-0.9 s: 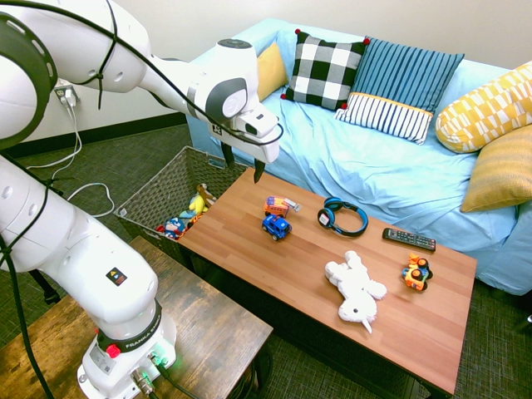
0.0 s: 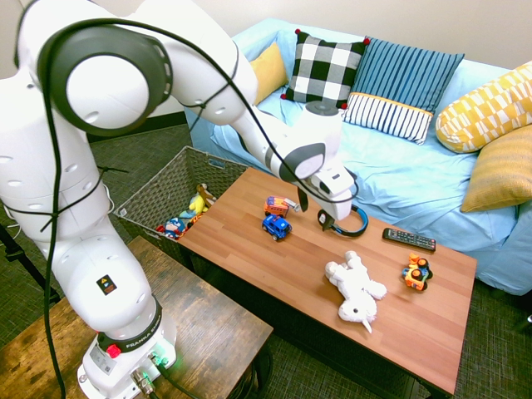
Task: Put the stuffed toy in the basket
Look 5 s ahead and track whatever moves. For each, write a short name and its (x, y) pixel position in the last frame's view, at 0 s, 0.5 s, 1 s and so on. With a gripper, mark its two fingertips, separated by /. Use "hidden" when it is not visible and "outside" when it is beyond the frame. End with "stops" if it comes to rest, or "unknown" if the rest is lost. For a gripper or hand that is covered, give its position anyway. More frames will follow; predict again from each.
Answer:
white stuffed unicorn: (356, 289) (356, 289) (356, 289) (356, 289) (354, 288) (351, 280) (337, 237) (290, 174) (233, 142) (192, 145) (180, 155)
gripper: (320, 222)/(301, 205) (350, 265)/(334, 245) (357, 284)/(343, 262) (360, 293)/(347, 272) (355, 290)/(346, 274) (350, 278)/(345, 270) (335, 230)/(332, 227) (287, 165)/(285, 163) (231, 129)/(228, 127) (188, 142)/(186, 141) (179, 152)/(177, 151)

